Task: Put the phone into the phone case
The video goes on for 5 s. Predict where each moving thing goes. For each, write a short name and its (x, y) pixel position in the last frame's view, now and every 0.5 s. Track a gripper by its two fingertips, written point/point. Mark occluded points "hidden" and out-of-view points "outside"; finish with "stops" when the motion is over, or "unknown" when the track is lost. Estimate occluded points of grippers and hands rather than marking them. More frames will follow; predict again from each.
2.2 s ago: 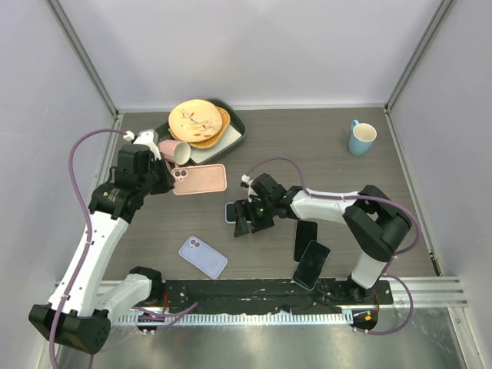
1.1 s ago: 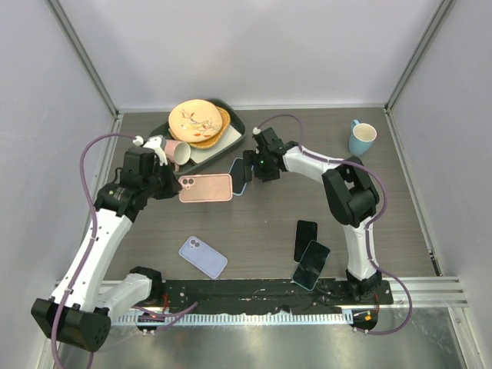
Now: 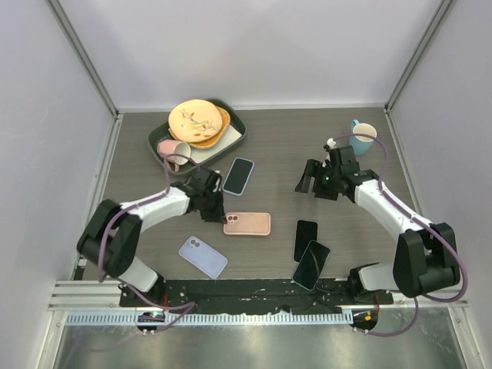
pink phone case: (247, 224) (253, 216) (254, 215) (254, 215) (254, 215) (254, 215) (249, 213) (240, 210) (236, 208) (234, 207) (232, 207)
black phone with teal edge: (311, 265) (311, 265) (311, 265) (311, 265) (311, 265) (311, 268) (293, 258) (272, 244) (271, 238) (271, 233) (271, 229)
black phone with silver edge: (305, 241) (305, 241) (305, 241) (305, 241) (305, 241) (305, 241) (290, 233) (270, 222) (268, 218) (267, 214) (266, 211)
robot's left gripper: (226, 220)/(226, 220) (231, 215)/(231, 215) (223, 209)/(244, 206) (237, 208)/(256, 207) (269, 226)/(284, 228) (280, 230)/(293, 231) (280, 233)/(292, 233) (268, 225)/(280, 226) (253, 220)/(267, 221) (262, 197)/(273, 199) (262, 208)/(273, 209)
robot's right gripper: (296, 190)/(314, 195) (301, 198)/(320, 203) (301, 199)/(320, 204) (305, 213)/(325, 219) (313, 227)/(333, 238) (312, 249)/(331, 261) (300, 241)/(304, 245) (278, 226)/(282, 228) (275, 213)/(287, 215) (284, 239)/(299, 242) (269, 254)/(281, 259)

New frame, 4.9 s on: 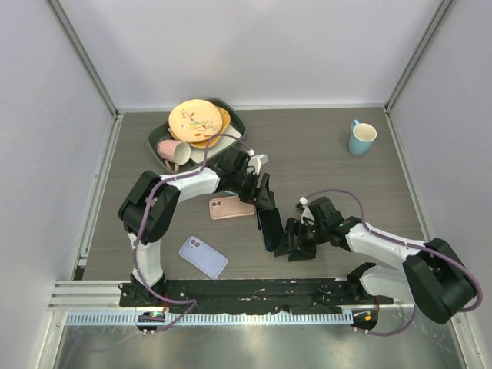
black phone with teal edge: (271, 230) (271, 227) (275, 219) (277, 219) (276, 219) (274, 219) (270, 216) (274, 214) (269, 205) (240, 180) (238, 180)
robot's left gripper: (263, 206)/(273, 207) (263, 209)/(272, 210) (264, 220)/(269, 221) (255, 223)/(266, 225) (246, 206)/(256, 206) (256, 206)/(263, 206) (259, 205)/(263, 204) (270, 201)/(272, 201) (270, 192)/(272, 192) (227, 171)/(228, 170) (222, 172)/(223, 171)
robot's right gripper: (275, 254)/(288, 259) (265, 247)/(278, 253) (277, 233)/(291, 239) (282, 228)/(296, 233) (286, 224)/(300, 229) (284, 220)/(296, 225) (280, 218)/(291, 224) (280, 218)/(291, 225) (283, 210)/(296, 215) (274, 184)/(285, 187) (249, 181)/(256, 184)

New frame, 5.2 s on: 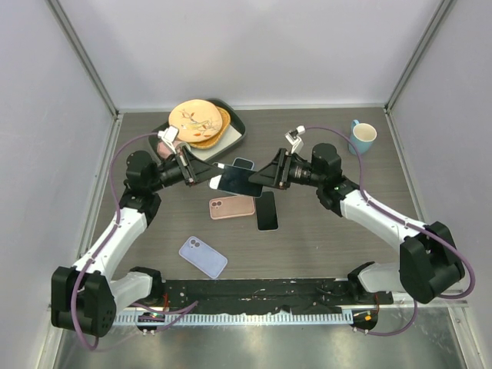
pink phone case: (232, 207) (232, 207) (232, 207) (232, 207) (232, 207) (232, 207) (232, 207) (231, 213) (230, 225) stops
black phone with teal edge: (237, 181) (235, 177) (234, 178) (236, 181) (254, 183) (270, 184) (271, 187) (271, 188) (270, 188) (269, 188) (262, 191)
robot's left gripper: (222, 170)/(223, 169) (221, 164)/(222, 164) (223, 166)/(223, 165) (224, 167)/(224, 166) (196, 174)/(212, 166) (189, 205)/(206, 199) (208, 208)/(214, 207) (211, 212)/(211, 212) (200, 226)/(218, 223) (197, 205)/(218, 204) (196, 207)/(214, 201)
robot's right gripper: (249, 179)/(254, 181) (245, 175)/(246, 177) (246, 181)/(247, 183) (251, 187)/(251, 187) (265, 190)/(266, 191) (282, 188)/(283, 189) (282, 192)/(282, 193) (281, 193)/(282, 194) (281, 193)/(281, 193) (281, 193)/(281, 193) (275, 194)/(276, 194)

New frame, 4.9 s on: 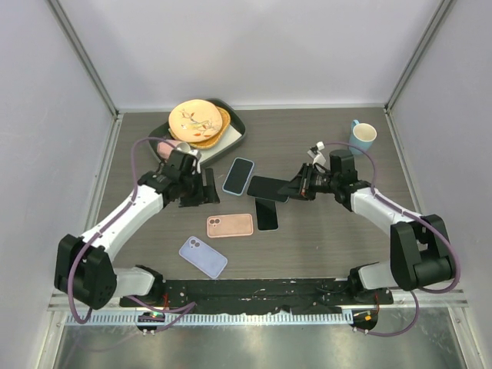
black phone with teal edge: (268, 188) (245, 198) (241, 196) (235, 206) (231, 217) (228, 221) (227, 218) (228, 221) stops
robot's left gripper: (199, 203)/(218, 200) (189, 203)/(200, 191) (184, 195)/(193, 183) (186, 194)/(194, 184) (187, 194)/(195, 183) (188, 197)/(196, 186) (189, 198)/(196, 187) (189, 199)/(197, 188) (192, 206)/(201, 196) (200, 225)/(211, 218) (208, 225)/(218, 218)
robot's right gripper: (278, 193)/(279, 194) (256, 200)/(257, 200) (251, 198)/(252, 198) (244, 207)/(245, 207) (239, 213)/(240, 213) (239, 223)/(240, 223) (236, 219)/(237, 219) (238, 221)/(239, 222) stops

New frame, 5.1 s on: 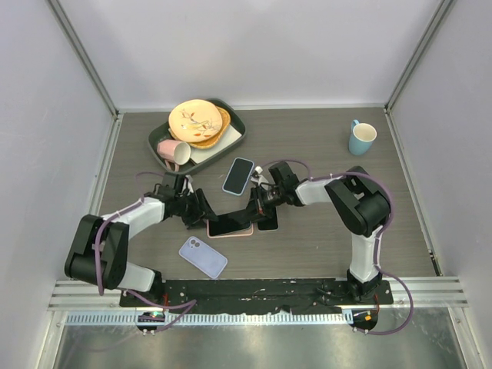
robot's left gripper: (208, 225)/(218, 218) (209, 225)/(220, 219) (209, 225)/(221, 220) (208, 200)/(221, 198) (223, 211)/(231, 211) (234, 220)/(237, 221) (237, 225)/(237, 225) (237, 225)/(237, 225) (236, 225)/(236, 225) (236, 225)/(236, 225) (230, 223)/(230, 223)
robot's right gripper: (240, 224)/(241, 225) (241, 226)/(241, 227) (240, 226)/(241, 227) (240, 227)/(242, 228) (241, 227)/(242, 228) (241, 228)/(243, 228) (240, 227)/(247, 227) (240, 228)/(248, 228) stops

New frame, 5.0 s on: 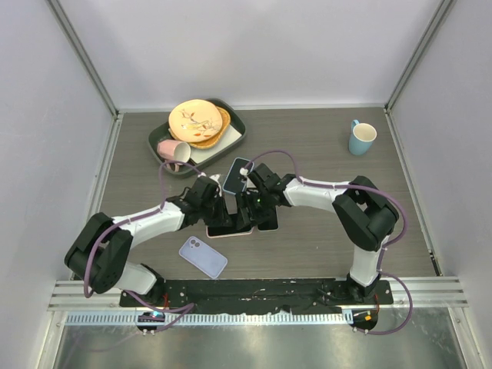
black phone with silver edge: (266, 211) (266, 211) (266, 211) (267, 210) (267, 210) (267, 210) (267, 210) (267, 210) (271, 209) (279, 208) (279, 208)
robot's right gripper: (239, 229)/(252, 226) (249, 228)/(261, 226) (250, 235)/(258, 236) (248, 226)/(255, 228) (248, 225)/(253, 226) (249, 227)/(252, 228) (249, 228)/(252, 229) (250, 231)/(254, 230) (256, 221)/(263, 220) (249, 222)/(254, 223) (248, 221)/(251, 223)

